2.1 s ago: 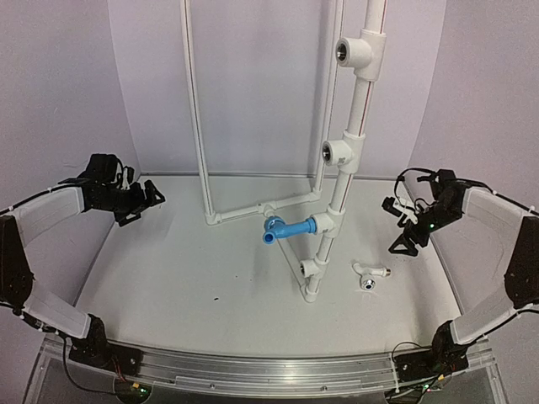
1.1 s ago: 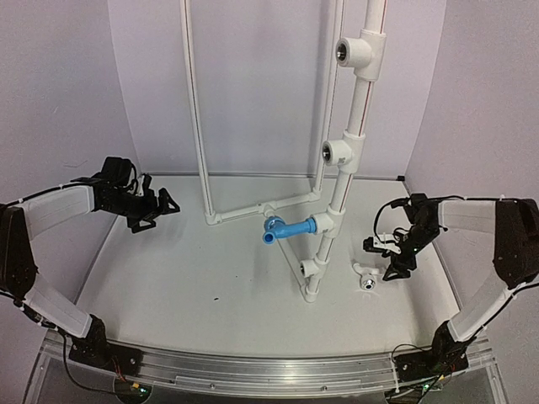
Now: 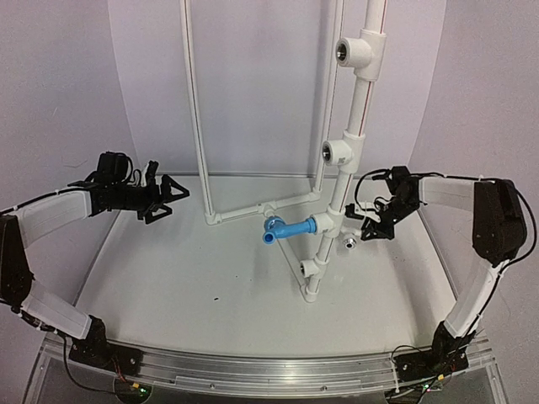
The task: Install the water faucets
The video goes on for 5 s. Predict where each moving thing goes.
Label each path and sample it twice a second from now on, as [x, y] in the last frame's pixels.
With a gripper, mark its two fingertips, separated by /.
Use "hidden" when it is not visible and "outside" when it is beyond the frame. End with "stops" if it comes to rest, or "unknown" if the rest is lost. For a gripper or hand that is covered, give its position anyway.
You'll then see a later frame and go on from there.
white faucet with chrome knob: [349, 237] [296, 215] [277, 220] [270, 227] [265, 233] [263, 235] [251, 224] [222, 186] [203, 174] [199, 174] [199, 172]
left gripper: [190, 194]/[172, 212] [207, 194]/[199, 216] [243, 211]/[236, 228] [265, 218]/[258, 235] [270, 222]/[263, 236] [272, 222]/[269, 229] [262, 210]/[260, 215] [232, 171]/[230, 175] [213, 157]/[211, 161] [209, 157]/[207, 161] [208, 154]/[207, 158]
right gripper: [361, 239]/[362, 229] [308, 214]/[308, 208] [289, 222]/[289, 214] [282, 227]/[281, 219] [279, 230]/[278, 222] [278, 231]/[277, 223] [297, 211]/[300, 187] [351, 166]/[362, 140] [371, 176]/[378, 143] [349, 199]/[348, 169] [318, 208]/[315, 190]

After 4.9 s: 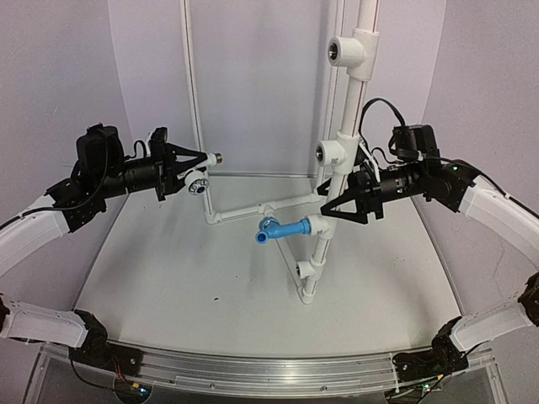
white faucet with chrome knob: [198, 173] [202, 168] [210, 141] [203, 124] [210, 122] [225, 128] [234, 129] [237, 129] [238, 129] [238, 130] [237, 133]
white pipe frame: [316, 144] [302, 139] [291, 132] [285, 130] [274, 127] stops
blue faucet: [279, 230] [267, 219] [259, 206] [253, 203] [244, 196] stops
left gripper: [207, 155]/[205, 159] [212, 150]/[211, 155] [223, 126]/[222, 133] [218, 108]/[220, 123] [226, 107]/[228, 124] [240, 114]/[242, 130] [248, 115]/[250, 132] [252, 116]/[254, 132] [254, 116]/[255, 132] stops
right gripper: [321, 210]/[318, 190] [308, 201]/[306, 187] [296, 175]/[299, 168] [291, 154]/[294, 148] [280, 142]/[284, 137] [277, 144]/[280, 139] stops

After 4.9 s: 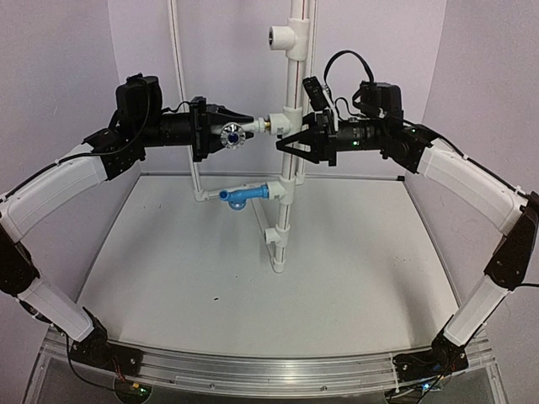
left gripper: [254, 119]/[254, 135] [254, 122]/[252, 136] [252, 126]/[249, 138] [251, 133]/[248, 128] [248, 139]/[246, 125] [242, 144]/[237, 117] [217, 148]/[205, 106] [206, 133]/[194, 111] [190, 119]/[177, 150] [202, 153]/[200, 163] [231, 154]/[230, 161]
right gripper: [276, 146]/[280, 141] [275, 148]/[279, 143] [274, 150]/[277, 145] [273, 150]/[276, 145] [270, 151]/[273, 146] [270, 152]/[273, 147] [274, 150]/[278, 145] [281, 151]/[285, 146] [285, 152]/[288, 147] [285, 151]/[289, 146] [284, 147]/[287, 142]

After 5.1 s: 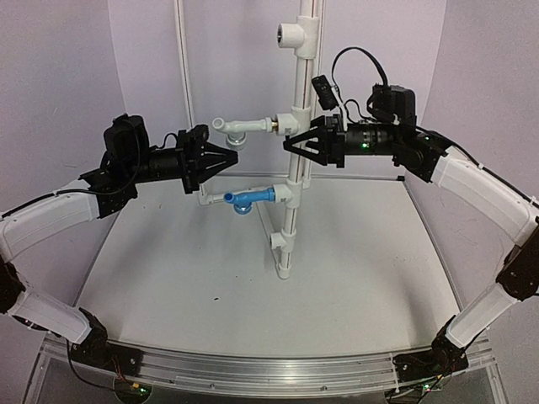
left gripper: [238, 154]/[237, 161] [246, 154]/[246, 160] [243, 146]/[244, 157] [222, 124]/[226, 158] [225, 110]/[228, 159] [241, 120]/[243, 151] [240, 114]/[241, 140] [239, 113]/[238, 125] [238, 111]/[236, 117] [233, 117]/[229, 105] [226, 128]/[223, 106]

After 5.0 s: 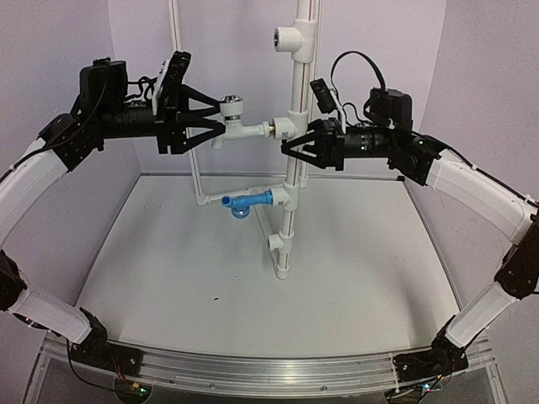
white faucet with chrome knob: [238, 124] [243, 120] [243, 120] [244, 120] [245, 122] [246, 126] [247, 133] [246, 132] [245, 131] [247, 127] [248, 125]
left gripper: [226, 129]/[222, 106] [227, 123]/[224, 103] [218, 77]/[216, 74] [237, 92]/[235, 90] [247, 96]/[244, 94] [245, 109]/[244, 103] [249, 131]/[249, 125] [249, 150]/[250, 145] [250, 162]/[250, 158] [246, 146]/[245, 142] [238, 137]/[236, 132]

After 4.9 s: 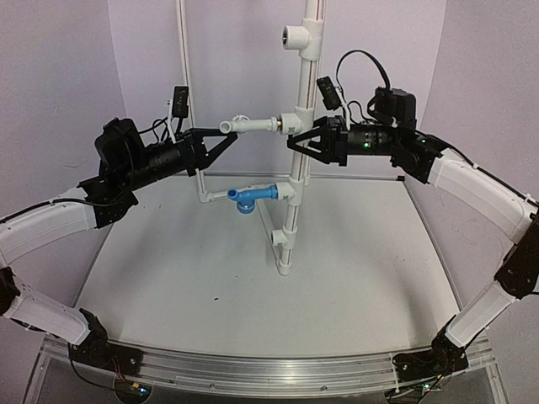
left gripper: [237, 136]/[236, 132] [241, 137]/[239, 134] [243, 144]/[242, 140] [251, 147]/[250, 142] [247, 127]/[245, 123] [246, 111]/[245, 107] [250, 103]/[248, 99] [252, 107]/[250, 103] [251, 118]/[251, 113] [252, 138]/[252, 133] [245, 169]/[244, 164]

